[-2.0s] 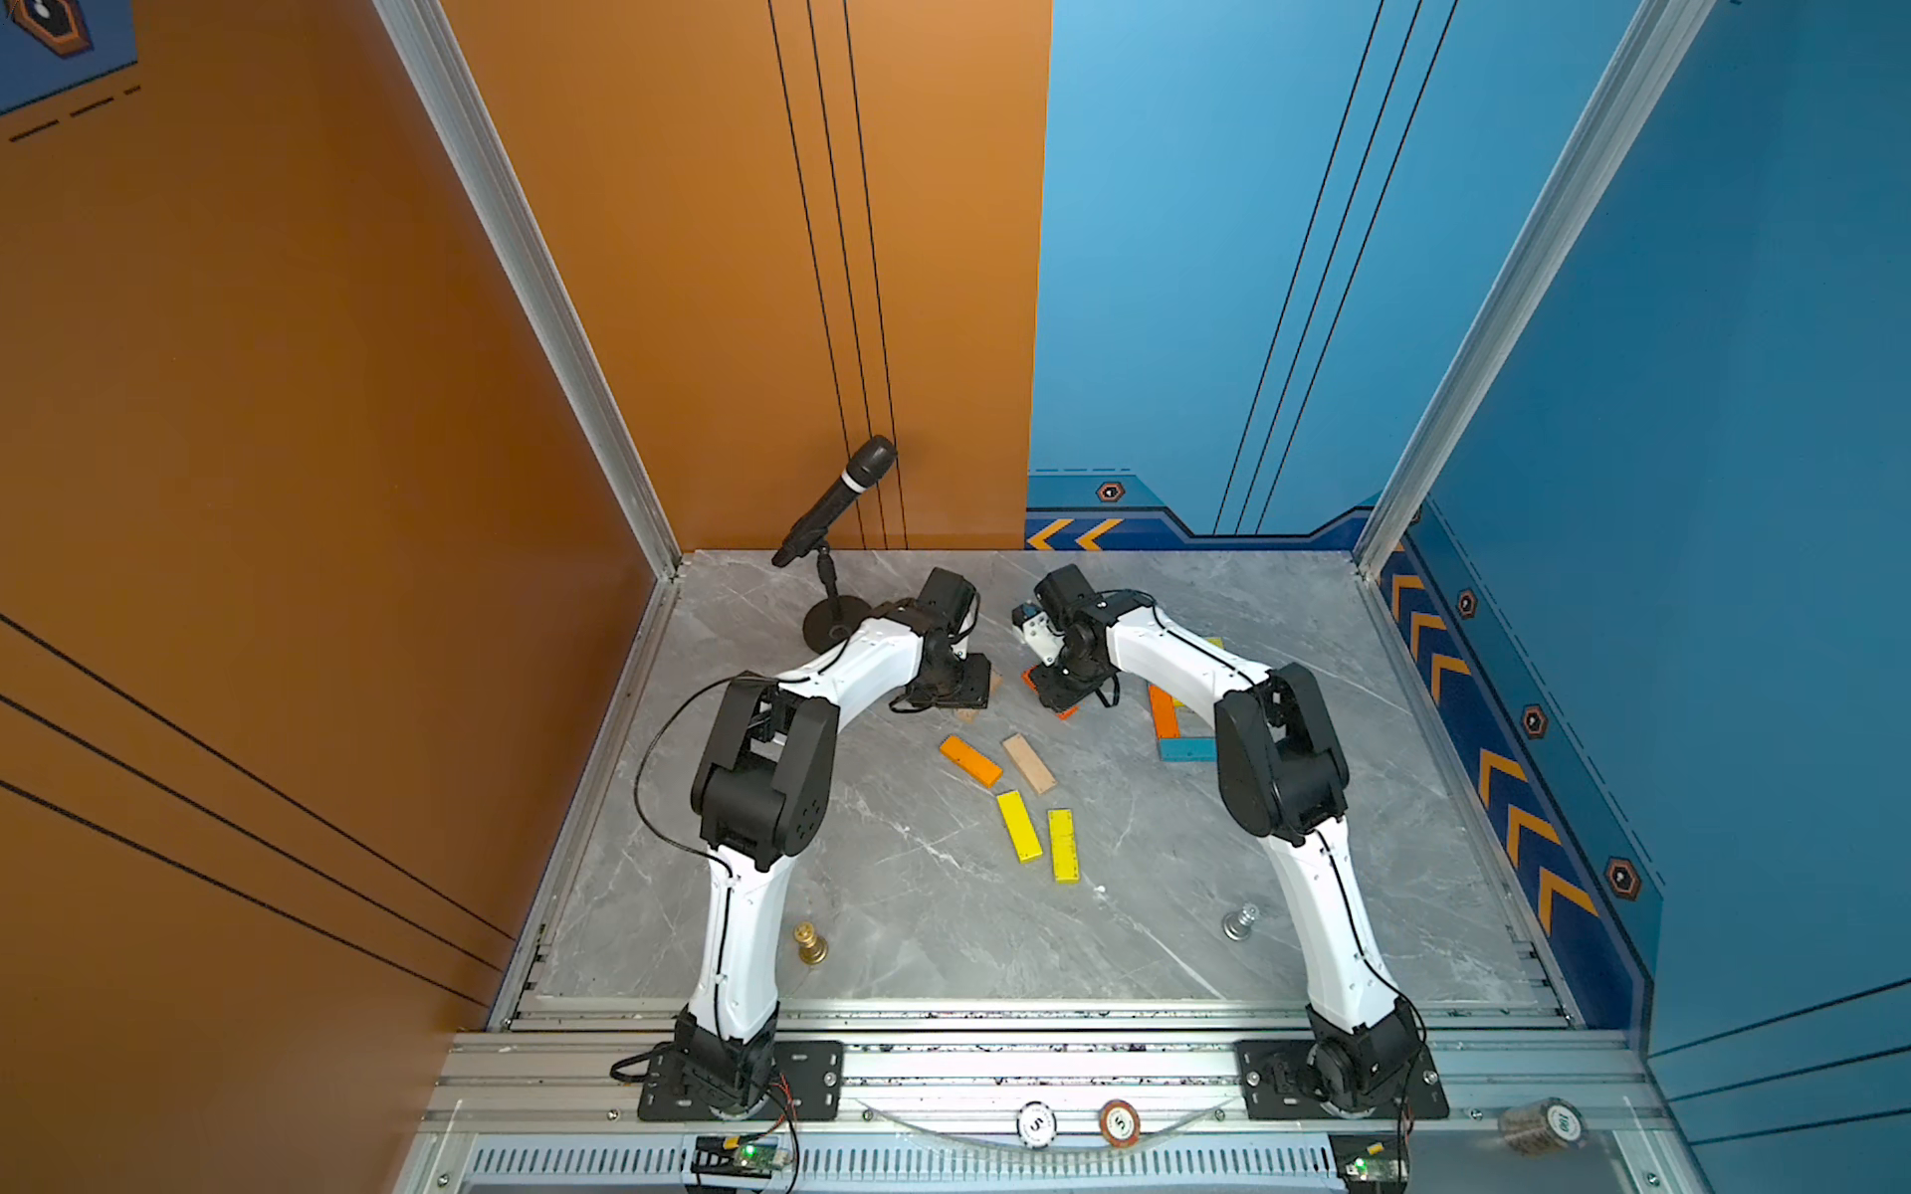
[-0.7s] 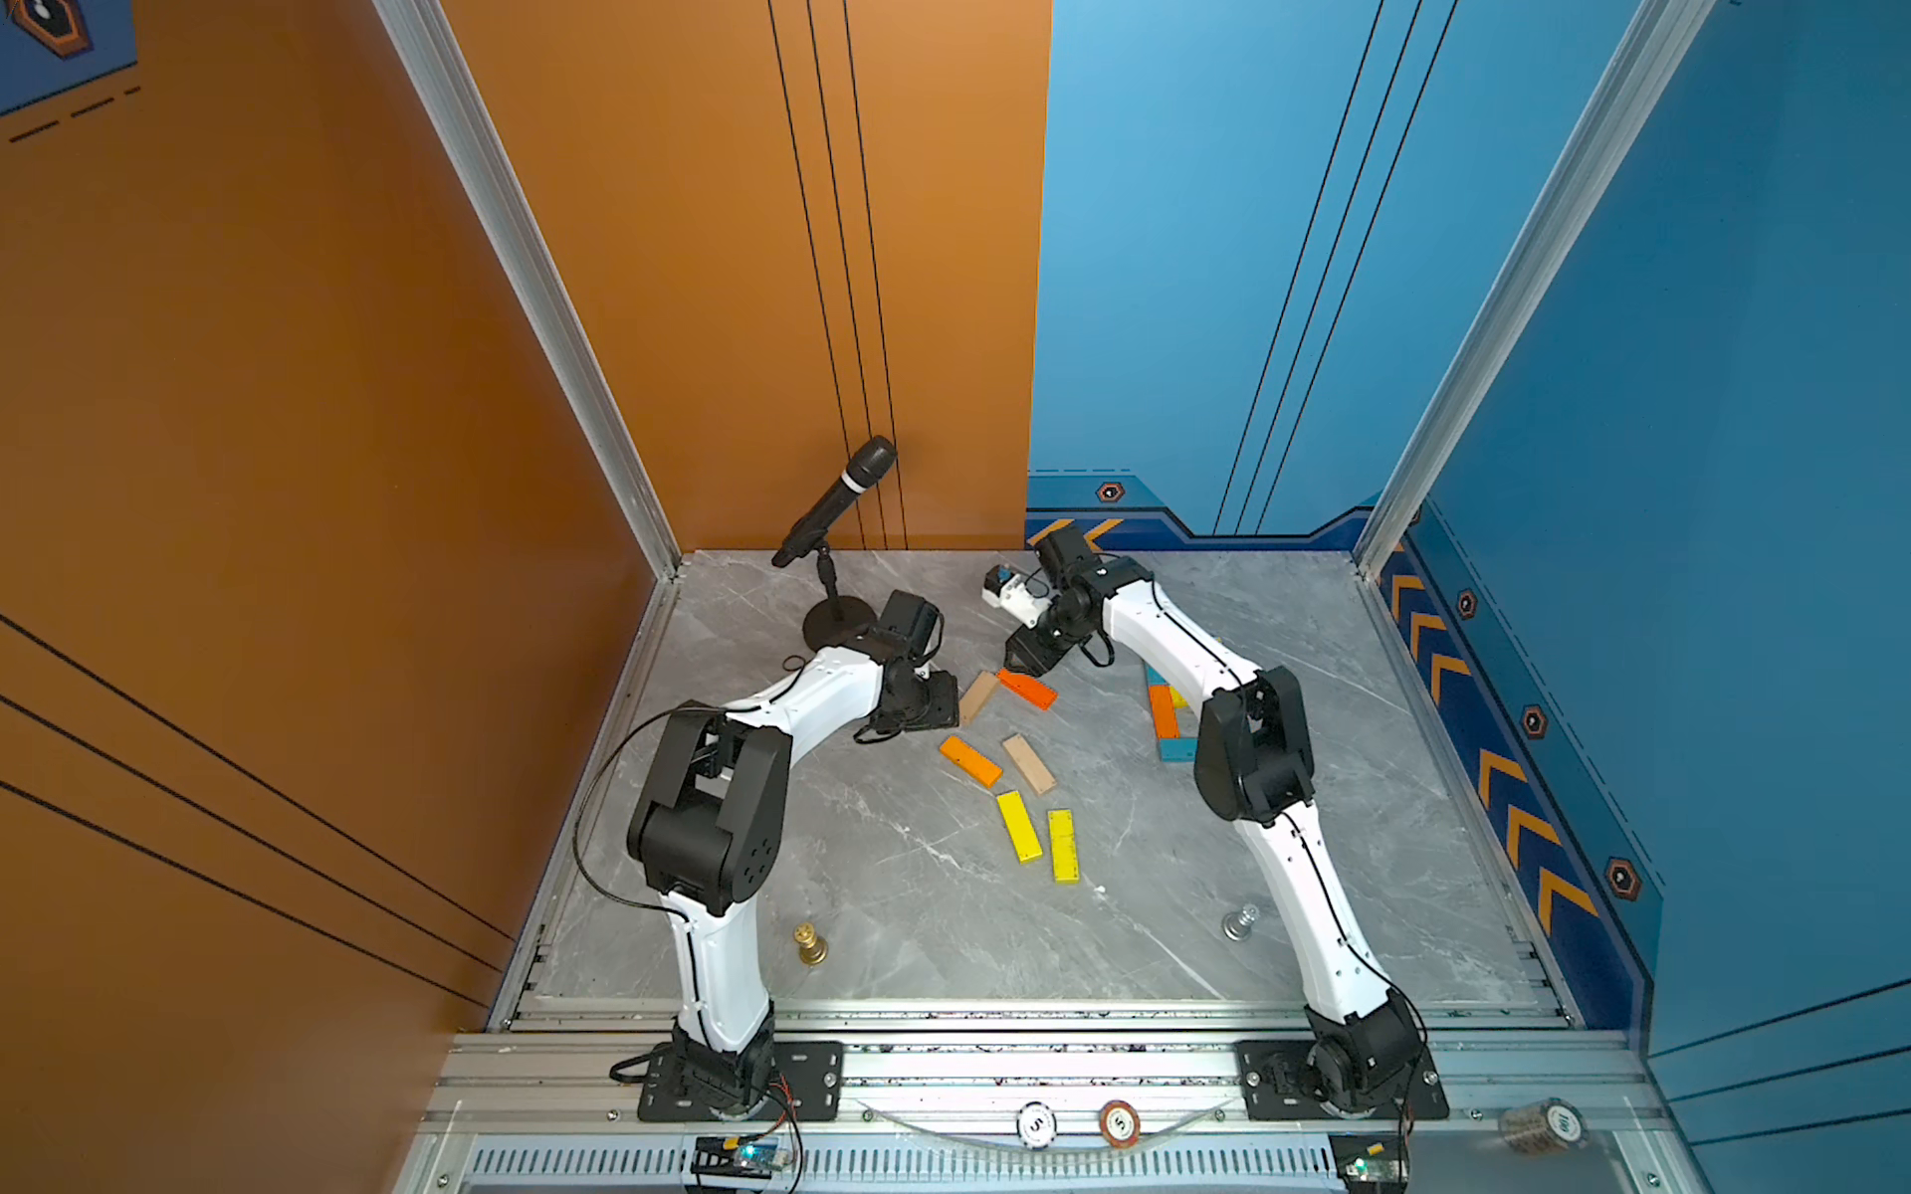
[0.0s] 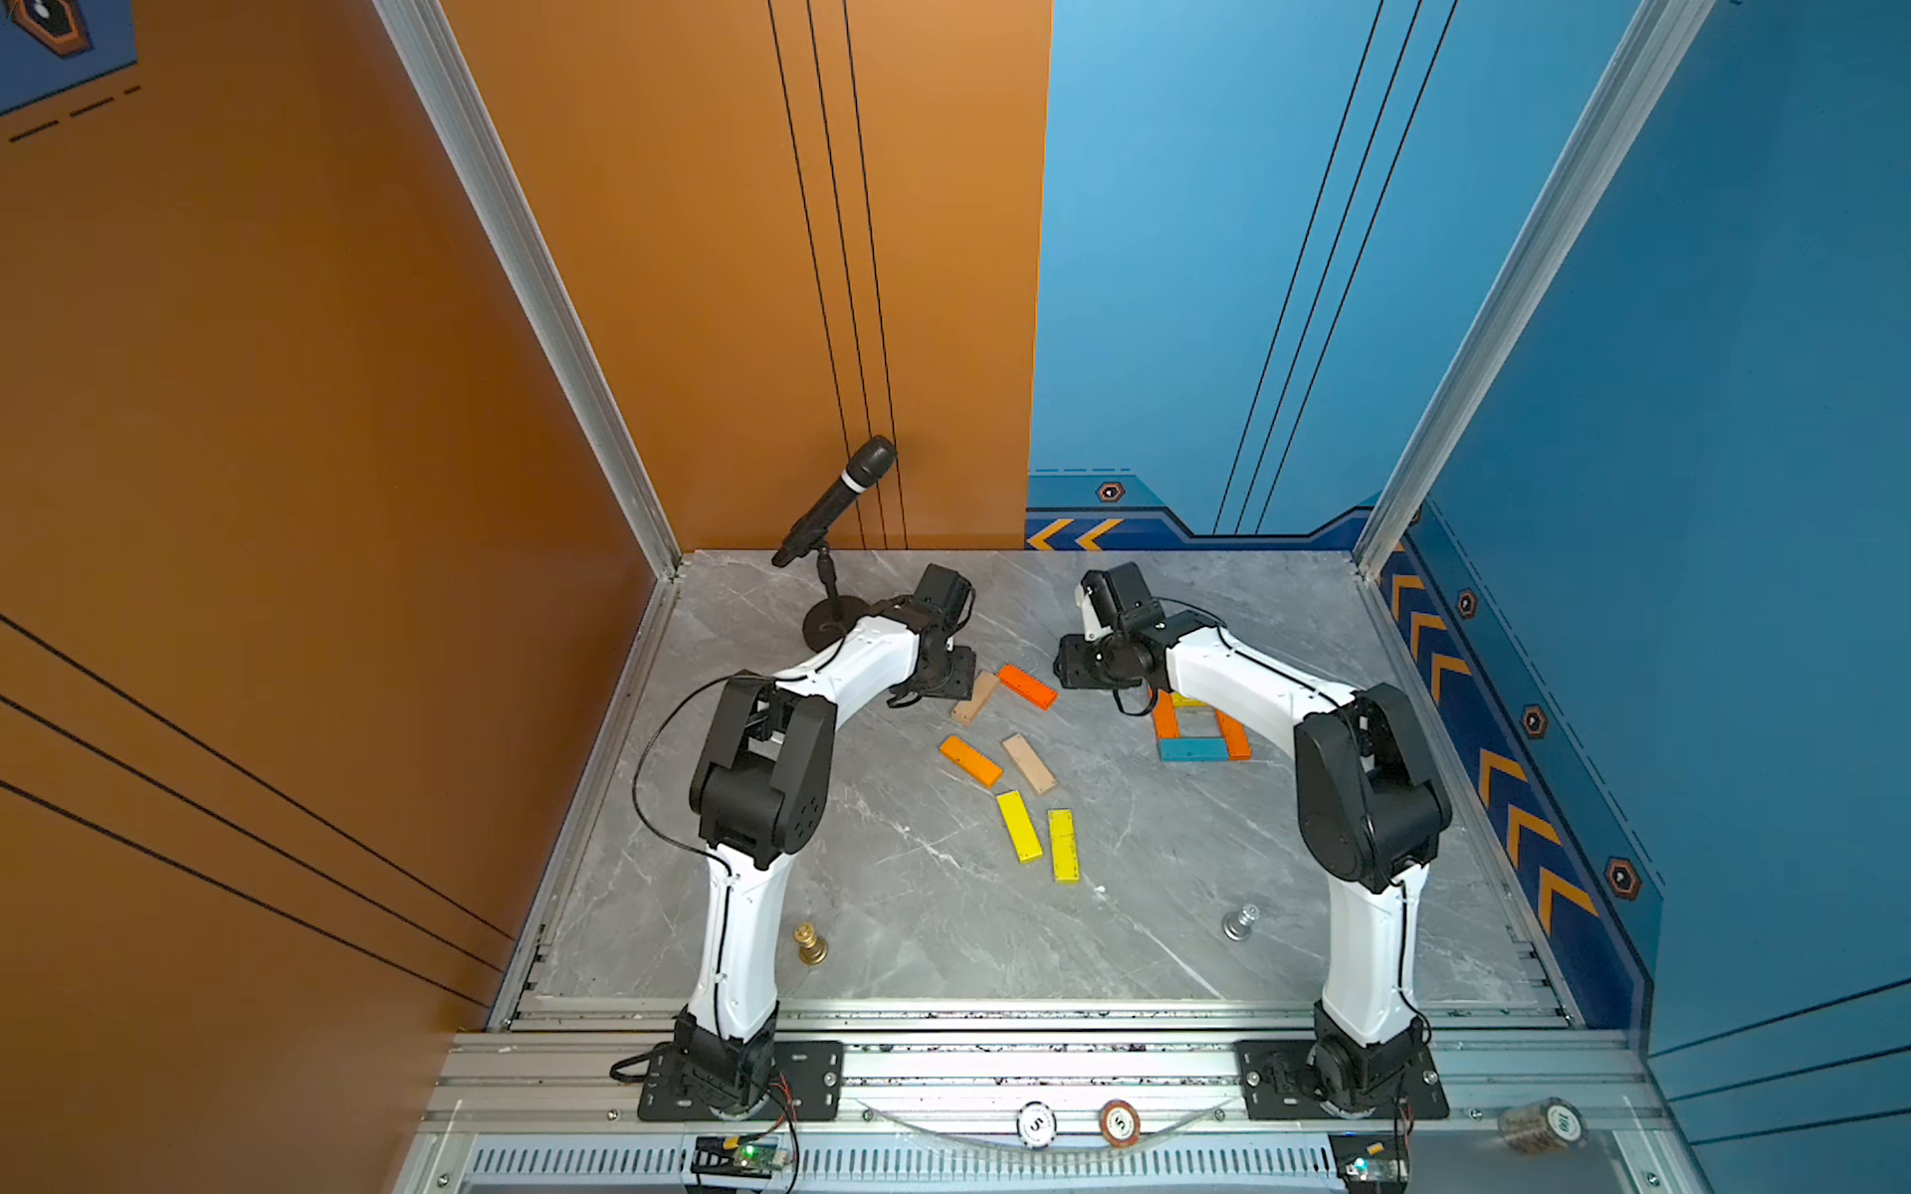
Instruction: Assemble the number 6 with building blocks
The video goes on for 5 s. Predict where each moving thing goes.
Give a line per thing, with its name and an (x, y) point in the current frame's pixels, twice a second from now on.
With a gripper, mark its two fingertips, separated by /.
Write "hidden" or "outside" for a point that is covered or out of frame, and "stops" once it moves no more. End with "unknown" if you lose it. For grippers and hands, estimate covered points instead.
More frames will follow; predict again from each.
robot's right gripper: (1057, 667)/(1085, 668) (1055, 690)/(1083, 691) (1042, 708)/(1073, 705) (1026, 688)/(1052, 675) (1022, 700)/(1042, 683) (1022, 693)/(1031, 680) (1017, 690)/(1023, 676) (1017, 675)/(1028, 649) (1057, 595)/(1085, 583) (1060, 600)/(1089, 593) (1050, 613)/(1080, 607)

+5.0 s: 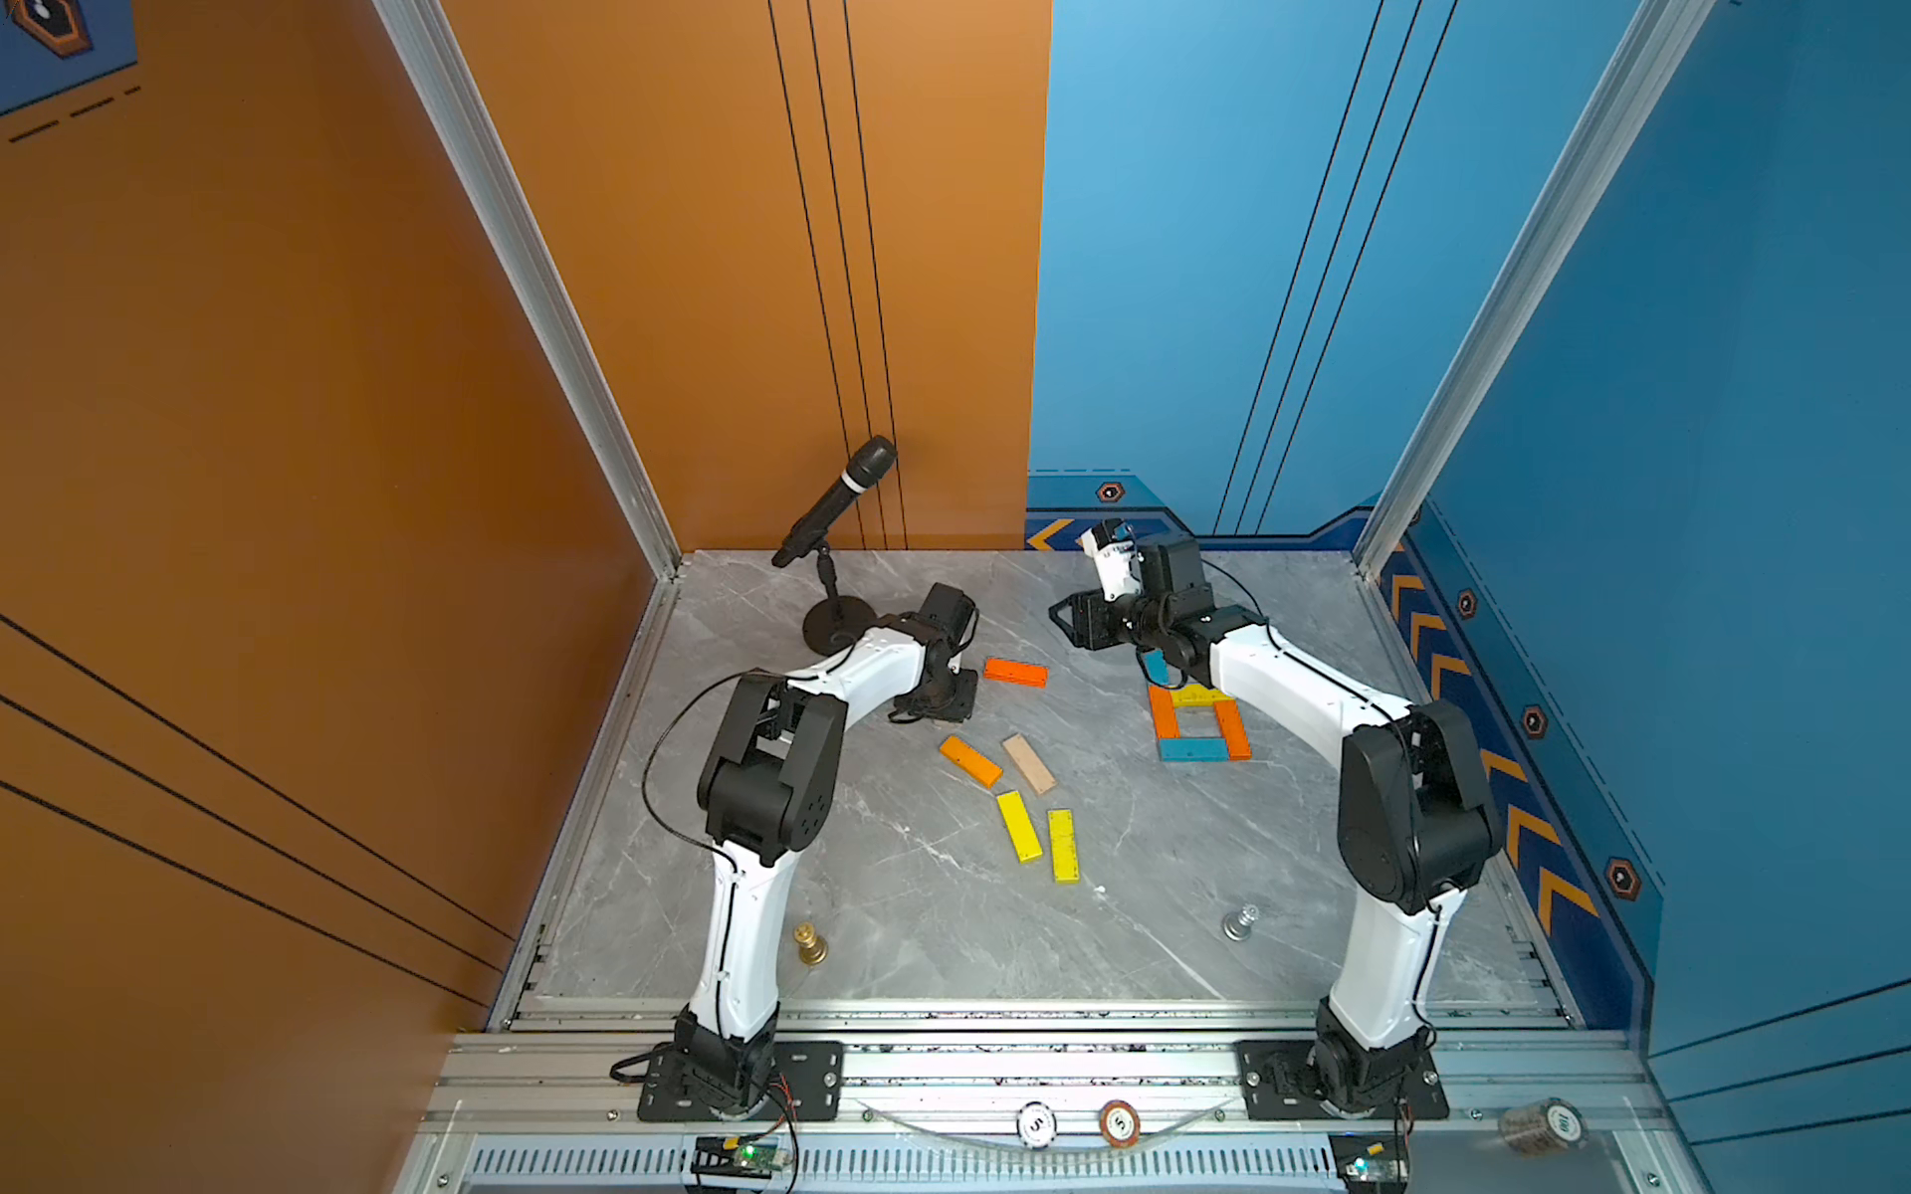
robot's left gripper: (939, 708)/(960, 711) (946, 697)/(967, 699) (961, 692)/(983, 693) (969, 694)/(991, 697) (972, 699)/(998, 702) (951, 682)/(1003, 684) (916, 701)/(972, 699) (931, 739)/(982, 724) (943, 758)/(978, 737) (949, 770)/(980, 748) (946, 762)/(964, 753)
robot's right gripper: (1051, 613)/(1081, 606) (1040, 639)/(1071, 633) (1043, 659)/(1074, 653) (1049, 677)/(1079, 671) (1052, 676)/(1083, 670) (1052, 672)/(1083, 666) (1047, 681)/(1078, 675) (1054, 704)/(1085, 697) (1063, 707)/(1095, 700) (1053, 711)/(1085, 703) (1039, 726)/(1071, 716)

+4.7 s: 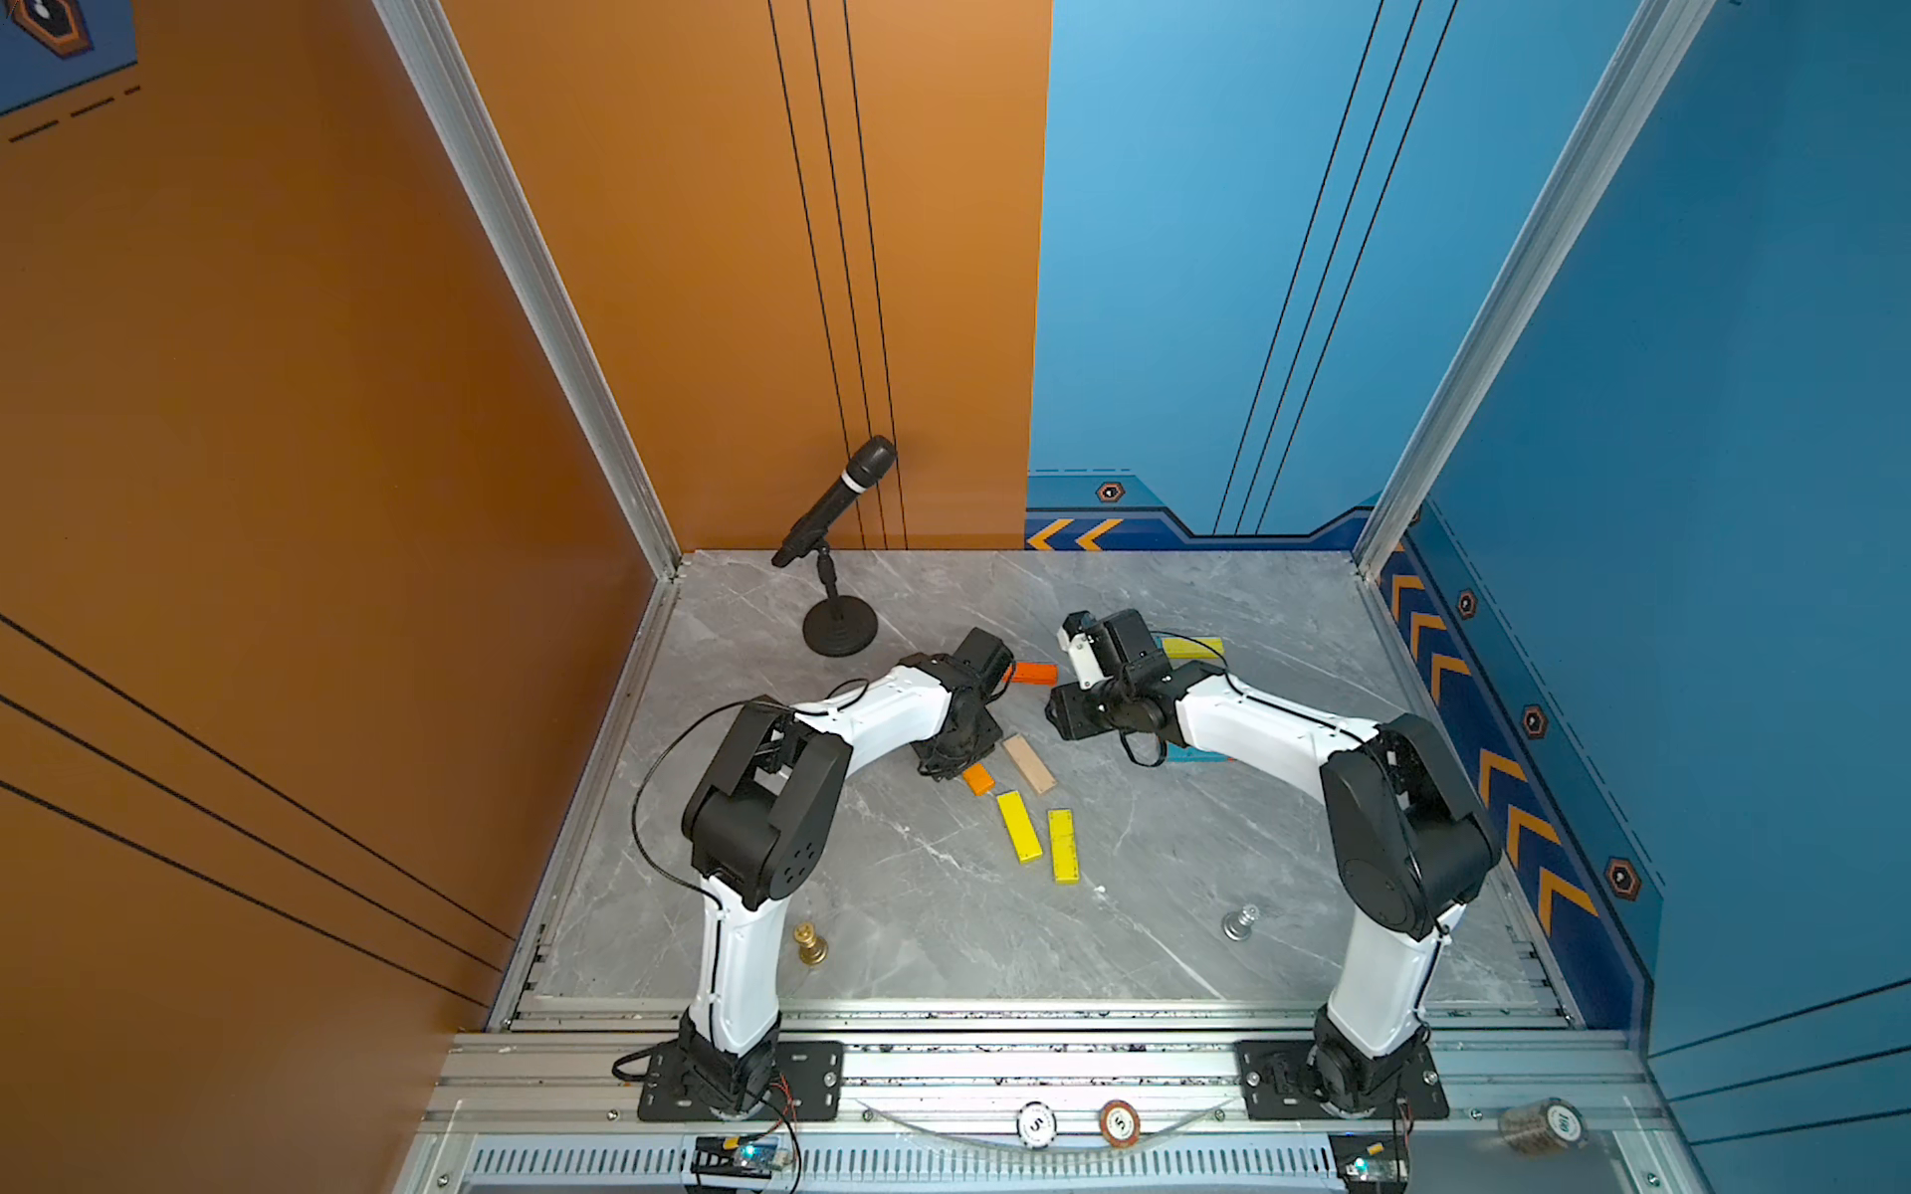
robot's left gripper: (955, 765)/(972, 754) (944, 760)/(962, 753) (953, 756)/(972, 753) (965, 748)/(983, 747) (964, 740)/(987, 741) (950, 710)/(993, 711) (934, 777)/(972, 783) (941, 789)/(963, 794) (948, 781)/(963, 785) stops
robot's right gripper: (1048, 714)/(1080, 706) (1025, 749)/(1056, 736) (1027, 782)/(1055, 768) (1053, 786)/(1070, 778) stops

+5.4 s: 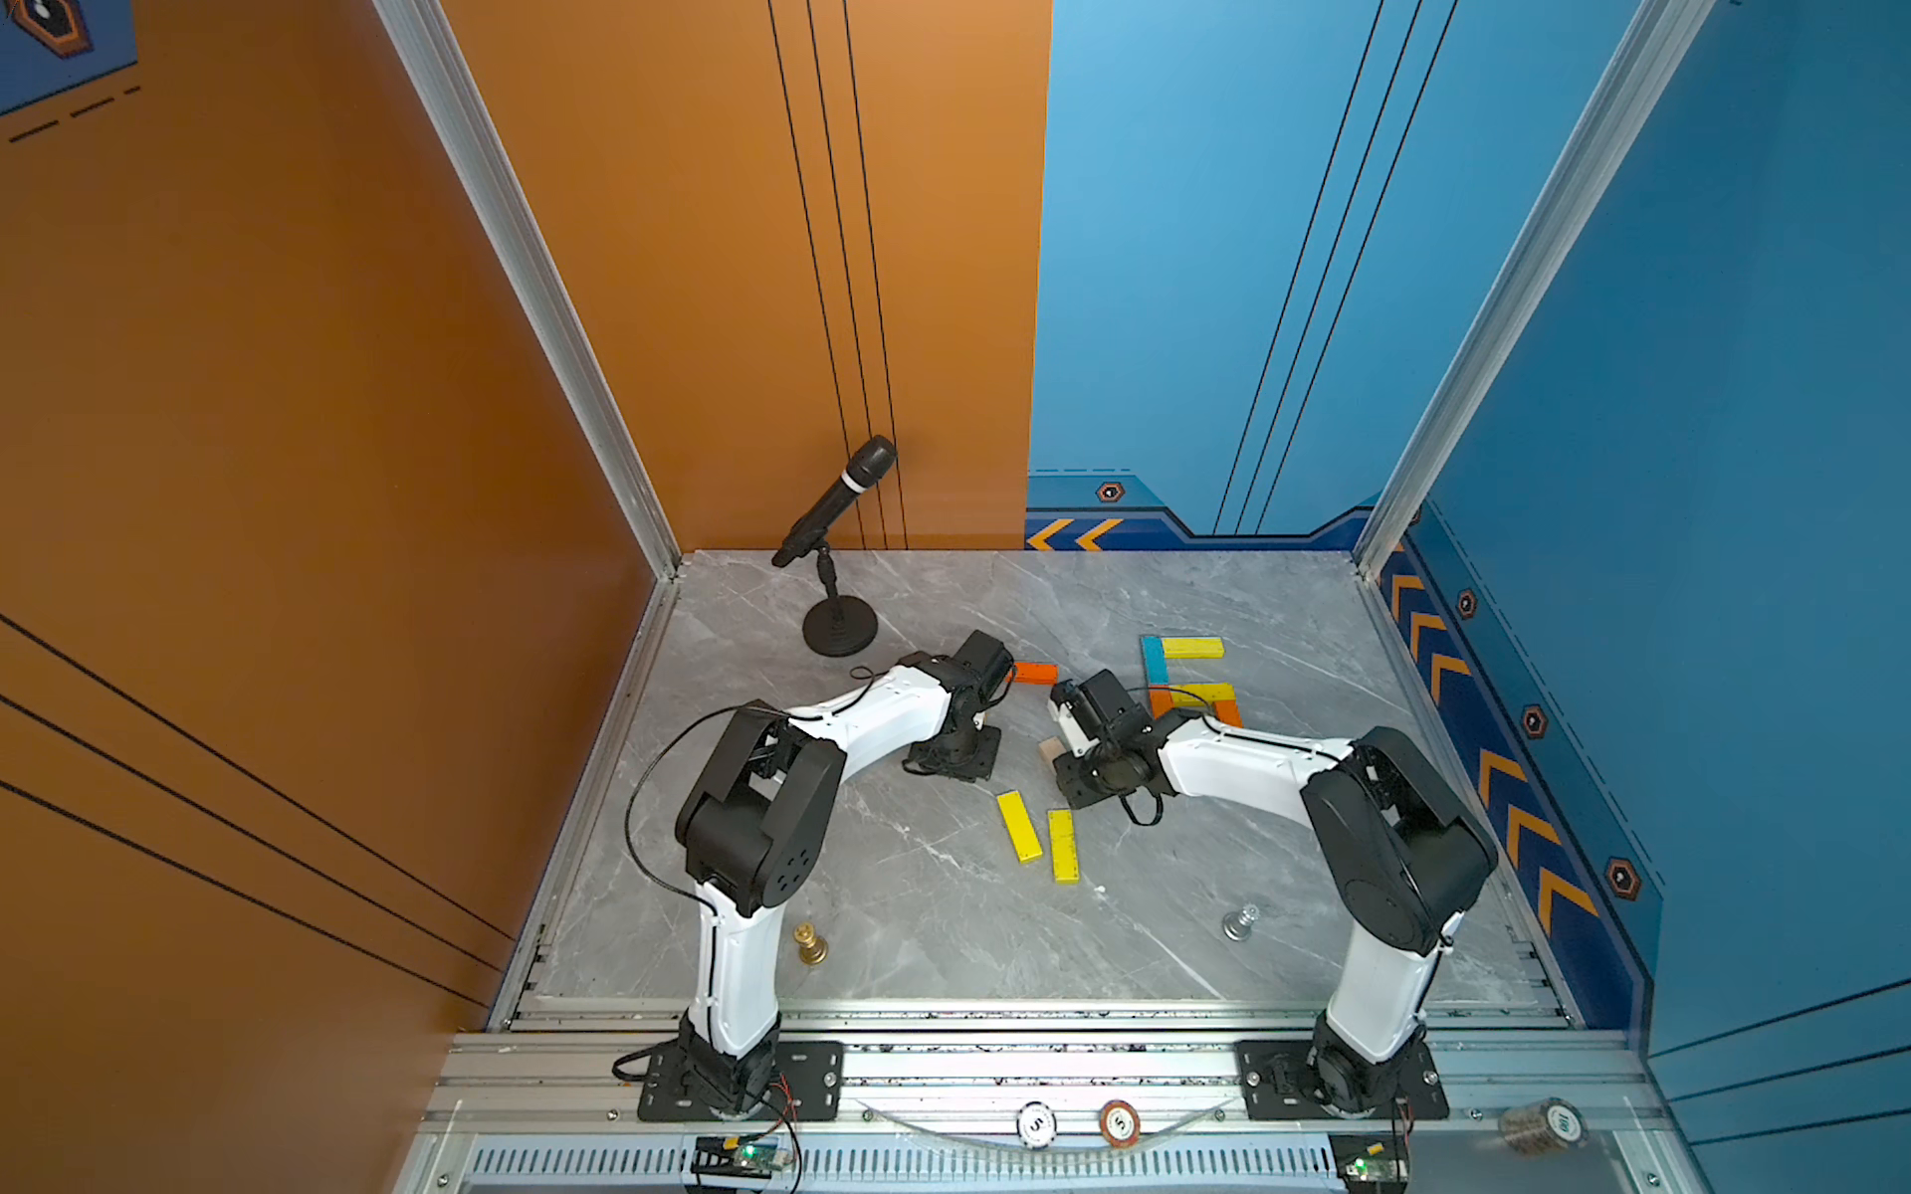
robot's left gripper: (957, 769)/(971, 772) (929, 741)/(947, 742) (933, 744)/(953, 745) (937, 737)/(961, 739) (937, 737)/(961, 738) (938, 736)/(962, 737) (938, 736)/(963, 737) (940, 736)/(965, 737) (927, 732)/(962, 732) (895, 728)/(932, 724) (897, 736)/(934, 731)
robot's right gripper: (1062, 785)/(1081, 777) (1061, 784)/(1080, 777) (1063, 782)/(1082, 775) (1062, 783)/(1081, 776) (1062, 783)/(1081, 776) (1061, 782)/(1080, 775) (1060, 781)/(1079, 774) (1059, 781)/(1079, 774) (1055, 774)/(1073, 765) (1048, 773)/(1062, 760) (1039, 762)/(1051, 745)

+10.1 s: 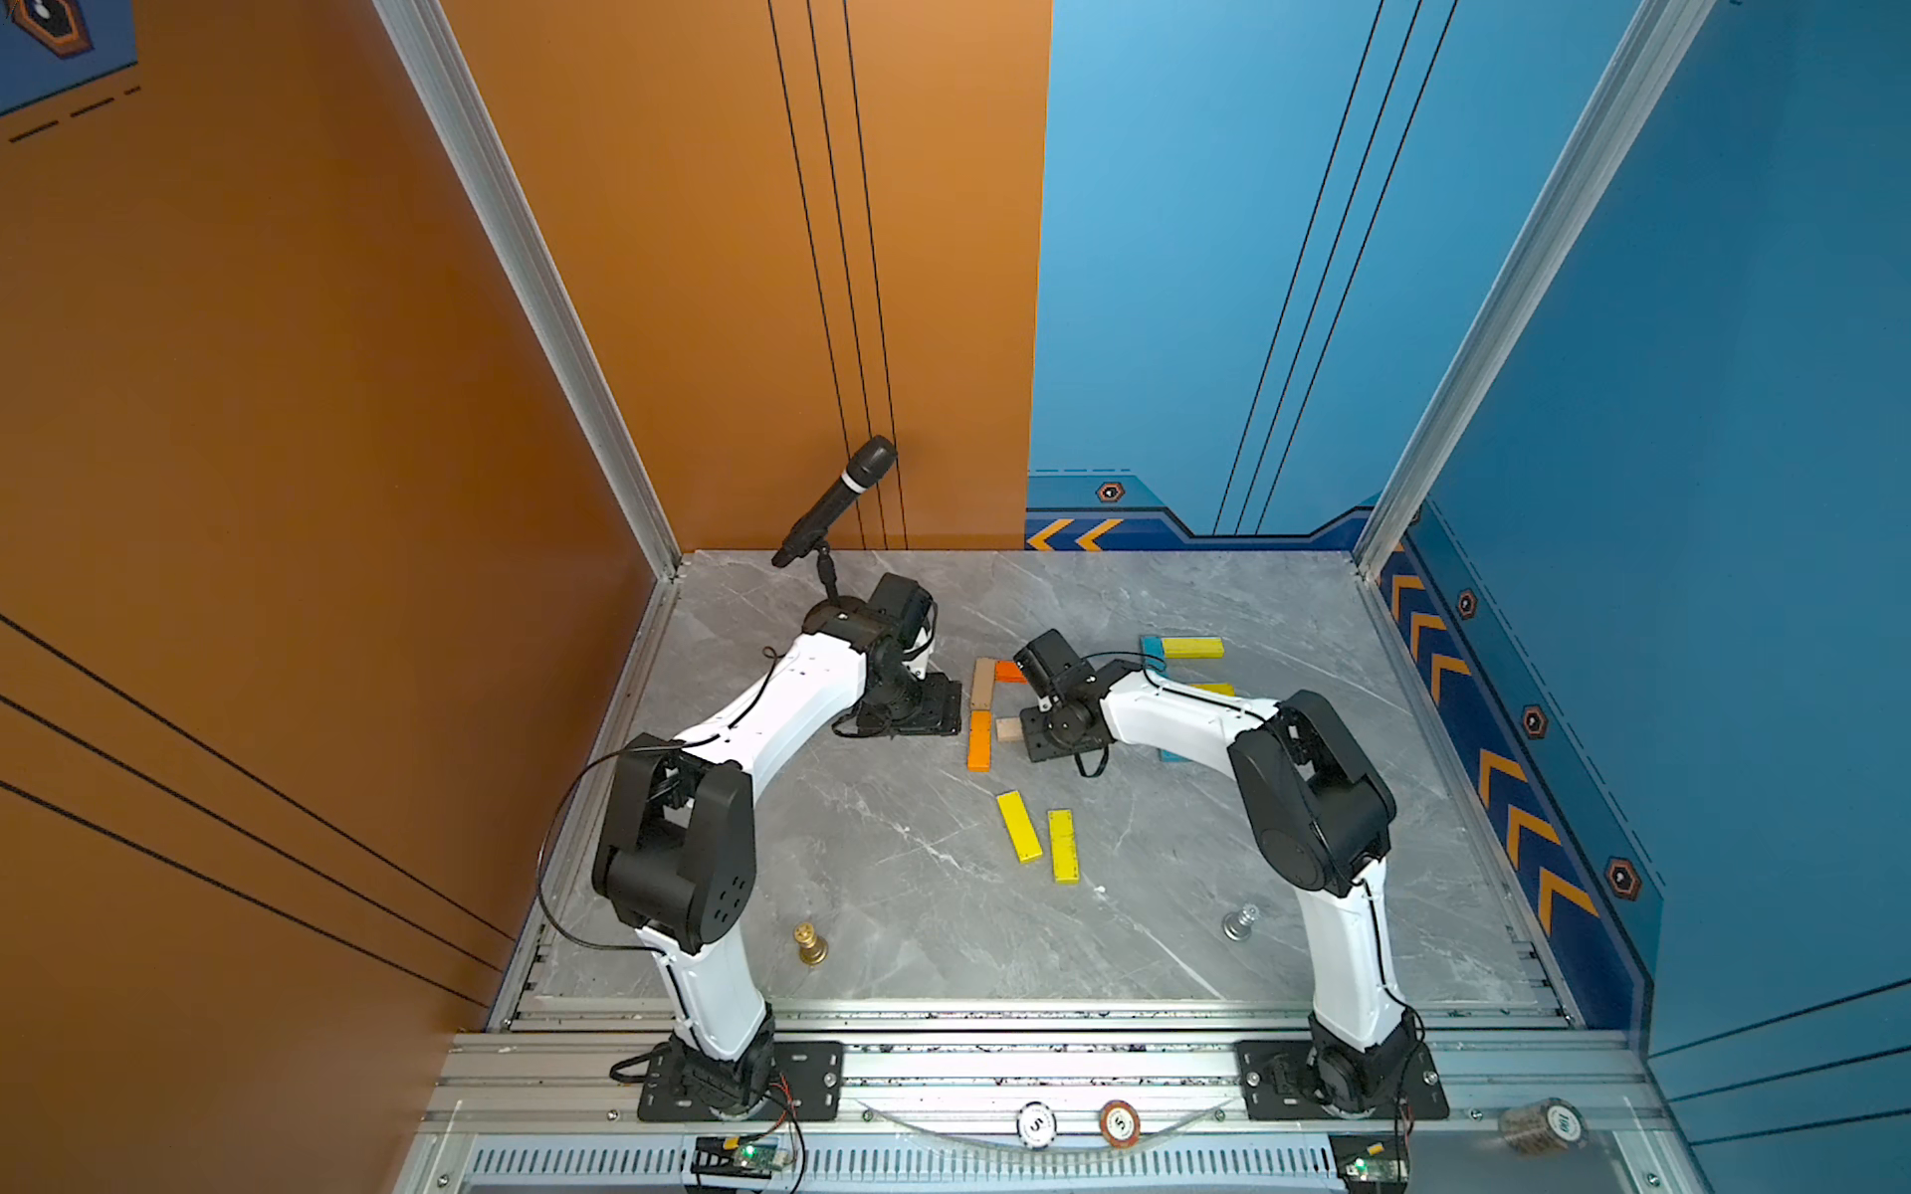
robot's left gripper: (902, 729)/(957, 727) (902, 729)/(958, 727) (903, 729)/(958, 727) (905, 730)/(960, 728) (906, 731)/(959, 728) (928, 754)/(975, 761) (942, 780)/(989, 792) (948, 777)/(995, 788) (947, 771)/(990, 781) stops

